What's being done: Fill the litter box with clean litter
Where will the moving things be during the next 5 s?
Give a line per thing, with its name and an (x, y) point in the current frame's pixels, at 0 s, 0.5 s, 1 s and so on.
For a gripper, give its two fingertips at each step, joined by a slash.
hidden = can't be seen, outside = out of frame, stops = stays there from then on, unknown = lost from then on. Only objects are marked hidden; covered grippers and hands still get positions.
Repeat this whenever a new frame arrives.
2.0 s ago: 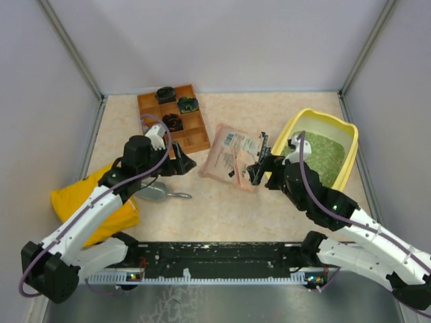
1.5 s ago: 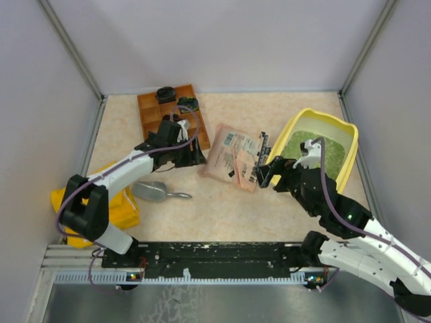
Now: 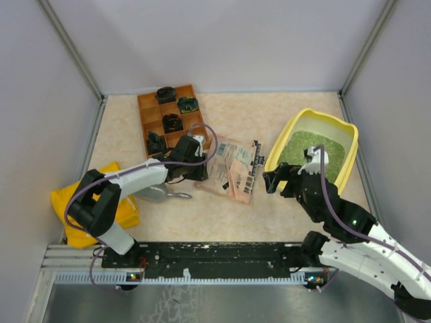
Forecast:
pink litter bag: (230, 168) (230, 168) (230, 168) (230, 168) (229, 175) (224, 184) (222, 192) (222, 194) (221, 194) (221, 195) (224, 198)
black bag clip: (258, 159) (258, 159) (258, 159) (258, 159) (258, 169) (253, 180) (252, 187) (250, 189) (251, 188) (254, 181) (249, 162)
robot's left gripper: (200, 176)/(207, 177) (216, 171)/(223, 185) (237, 189)/(234, 206) (243, 190)/(240, 202) (237, 203)/(237, 203) (228, 211)/(228, 211) (224, 218)/(224, 218) (223, 220)/(223, 220) (223, 221)/(223, 221) (224, 221)/(224, 221) (219, 206)/(225, 222)
robot's right gripper: (264, 173)/(287, 173) (271, 168)/(294, 169) (288, 160)/(311, 163) (292, 162)/(314, 165) (279, 167)/(300, 170) (258, 179)/(273, 185) (256, 189)/(266, 198) (250, 187)/(258, 196) (256, 190)/(257, 192) (262, 180)/(263, 181) (261, 150)/(262, 150)

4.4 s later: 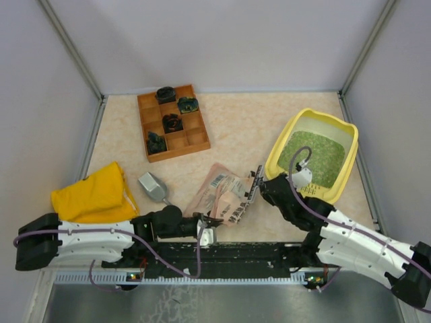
pink litter bag: (221, 194) (224, 198) (227, 201) (229, 203) (229, 203) (229, 203) (229, 203) (228, 203) (227, 203) (225, 199) (225, 196)
black bag clip: (255, 183) (250, 164) (244, 146) (239, 131) stops
robot's left gripper: (224, 221)/(224, 221) (221, 211)/(224, 222) (212, 204)/(224, 218) (210, 205)/(222, 218) (210, 199)/(223, 207) (221, 209)/(231, 214) (237, 213)/(237, 213) (247, 215)/(247, 215) (249, 217)/(249, 217) (226, 182)/(235, 187) (200, 177)/(211, 177)
robot's right gripper: (262, 184)/(263, 185) (262, 154)/(263, 154) (251, 132)/(252, 132) (240, 129)/(246, 130) (246, 126)/(259, 129) (257, 151)/(268, 156) (262, 169)/(272, 174) (260, 187)/(270, 195) (254, 201)/(255, 202) (256, 189)/(256, 189) (243, 158)/(243, 158)

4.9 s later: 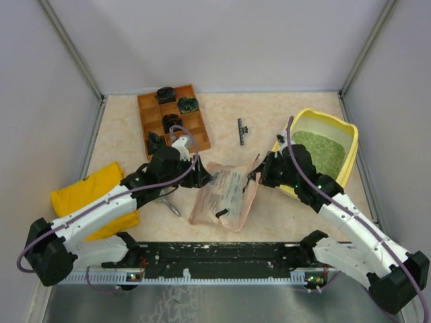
robot's left gripper: (201, 176)/(212, 177) (200, 180)/(209, 180) (215, 190)/(221, 190) (219, 193)/(224, 193) (235, 211)/(240, 212) (235, 203)/(241, 205) (239, 213)/(246, 216) (230, 205)/(241, 210) (232, 211)/(244, 214) (228, 209)/(241, 213) (249, 218)/(257, 224)
robot's right gripper: (248, 175)/(249, 175) (233, 128)/(233, 128) (256, 181)/(268, 188) (252, 187)/(264, 199) (249, 190)/(261, 202) (256, 189)/(266, 200) (255, 184)/(266, 195) (258, 184)/(268, 194) (256, 181)/(266, 192) (255, 178)/(266, 189) (259, 180)/(270, 191)

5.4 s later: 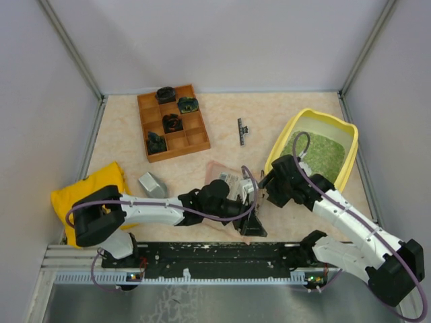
pink litter bag: (228, 201) (229, 201) (230, 201) (229, 200) (227, 197) (223, 193) (222, 184) (224, 178) (223, 181) stops
robot's left gripper: (262, 225)/(267, 233) (259, 220)/(265, 230) (231, 201)/(243, 208) (203, 188)/(216, 190) (201, 196)/(212, 196) (206, 199)/(214, 199) (216, 191)/(221, 190) (198, 155)/(207, 152) (204, 148)/(210, 146) (208, 141)/(212, 139) (208, 142)/(210, 140)
robot's right gripper: (258, 186)/(268, 197) (260, 195)/(269, 205) (261, 200)/(268, 206) (262, 201)/(262, 201) (251, 189)/(251, 189) (237, 174)/(237, 174) (229, 151)/(229, 151) (222, 149)/(222, 149) (218, 154)/(218, 154) stops

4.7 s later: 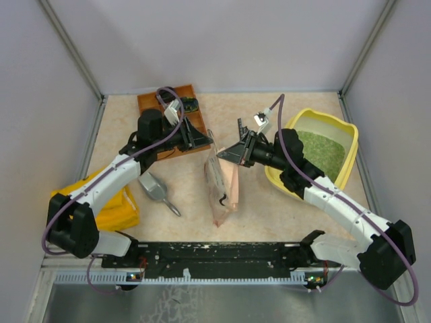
pink litter bag: (222, 181) (222, 181) (221, 183) (221, 184) (221, 186) (214, 186) (215, 186) (215, 186) (213, 184) (215, 175) (217, 169)
robot's left gripper: (208, 142)/(211, 140) (208, 142)/(211, 141) (210, 143)/(213, 142) (213, 146)/(215, 144) (213, 145)/(213, 145) (204, 145)/(204, 145) (204, 146)/(204, 146) (203, 146)/(203, 146) (203, 145)/(203, 145) (209, 128)/(209, 128) (199, 138)/(200, 138)
robot's right gripper: (218, 155)/(218, 155) (216, 156)/(216, 156) (210, 161)/(210, 161) (207, 161)/(207, 161) (210, 164)/(218, 163) (230, 177)/(242, 170) (241, 193)/(253, 178) (248, 206)/(258, 183) (239, 195)/(244, 185) (246, 173)/(246, 172) (241, 188)/(241, 188)

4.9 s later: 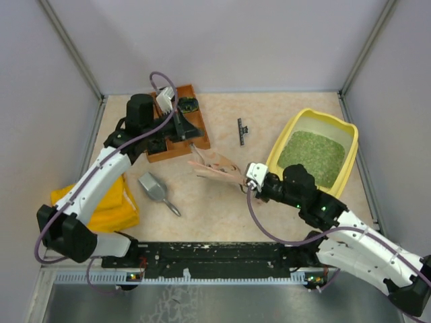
pink litter bag: (218, 168) (216, 181) (215, 181) (215, 182) (214, 184) (210, 188) (211, 188) (211, 189) (210, 192) stops
robot's left gripper: (202, 132)/(202, 132) (181, 161)/(186, 160) (176, 177)/(181, 176) (184, 183)/(189, 181) (187, 184)/(190, 182) (192, 177)/(192, 177) (201, 164)/(201, 164) (199, 162)/(203, 161) (183, 170)/(189, 168) (177, 167)/(186, 164) (184, 174)/(191, 171)
robot's right gripper: (242, 182)/(242, 182) (239, 198)/(239, 198) (239, 197)/(239, 197) (239, 198)/(239, 197) (239, 198)/(239, 197) (235, 200)/(241, 190) (236, 184)/(244, 178) (234, 185)/(242, 181) (233, 189)/(240, 186) stops

